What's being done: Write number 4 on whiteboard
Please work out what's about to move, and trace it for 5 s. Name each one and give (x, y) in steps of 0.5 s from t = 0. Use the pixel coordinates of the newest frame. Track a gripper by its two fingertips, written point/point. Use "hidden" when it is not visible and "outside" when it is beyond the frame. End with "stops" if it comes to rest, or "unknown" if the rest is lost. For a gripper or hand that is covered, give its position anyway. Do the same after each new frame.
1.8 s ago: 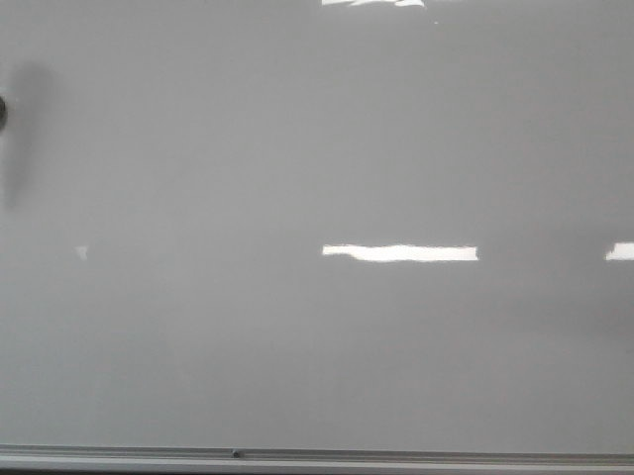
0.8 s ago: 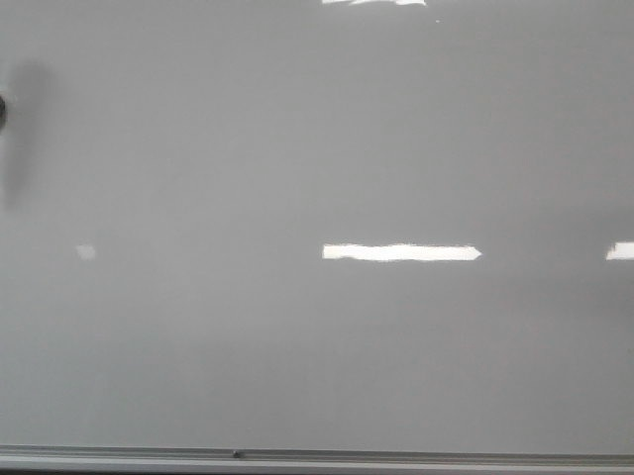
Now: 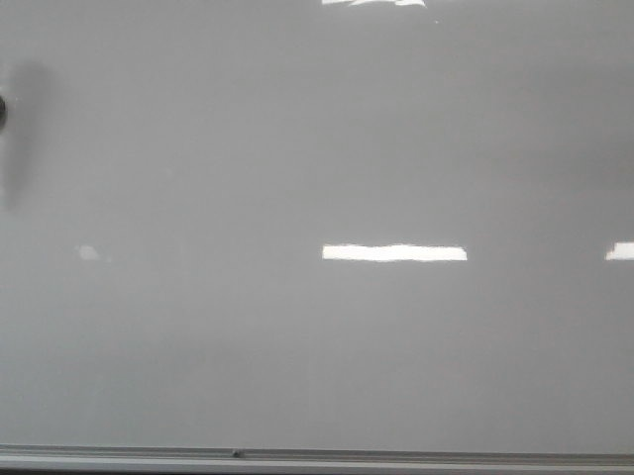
whiteboard marker with taped magnet: (1, 114) (1, 114) (1, 114) (1, 114) (1, 114) hidden hidden hidden (116, 90) (317, 121) (317, 118)
robot's left gripper: outside outside outside outside outside outside/(5, 152) outside outside (59, 141)/(62, 147) (228, 179)/(226, 190) (243, 165)/(241, 176)
robot's right gripper: outside outside outside outside outside outside outside outside outside (540, 54)/(513, 36) (415, 80)/(405, 61)

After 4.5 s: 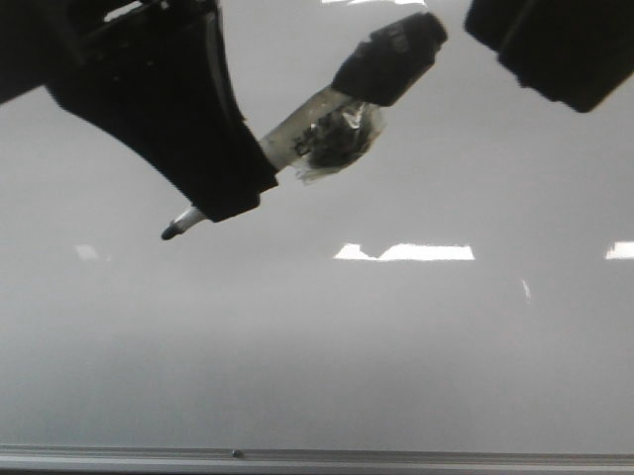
whiteboard marker with taped magnet: (317, 121) (317, 118) (326, 117) (431, 100) (515, 1) (542, 9) (505, 18) (468, 27) (487, 57) (495, 63) (477, 49)
robot's left gripper: (226, 180)/(225, 191) (243, 165)/(241, 176) (240, 166)/(237, 179) (65, 11)/(78, 43) outside outside outside outside outside outside outside
robot's right gripper: (543, 55)/(516, 37) (415, 80)/(405, 61) (404, 68)/(402, 60) (498, 57)/(499, 49) outside outside outside (496, 12)/(519, 18) (467, 81)/(488, 82) (553, 70)/(576, 73) (514, 40)/(537, 42)

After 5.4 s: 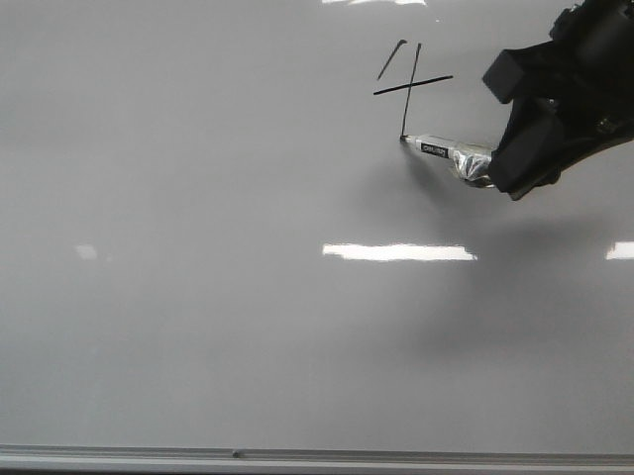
whiteboard marker with taped magnet: (464, 157) (465, 126) (464, 110) (462, 115) (460, 116) (412, 89) (349, 49) hidden hidden hidden hidden
robot's left gripper: outside outside outside (345, 85)/(384, 124) (374, 149)/(385, 164) (372, 152)/(380, 162) outside outside outside outside outside
robot's right gripper: (506, 173)/(527, 173) (547, 84)/(560, 82) (608, 130)/(592, 119) (608, 130)/(592, 119) (607, 129)/(590, 117) (632, 124)/(594, 98) outside outside stops

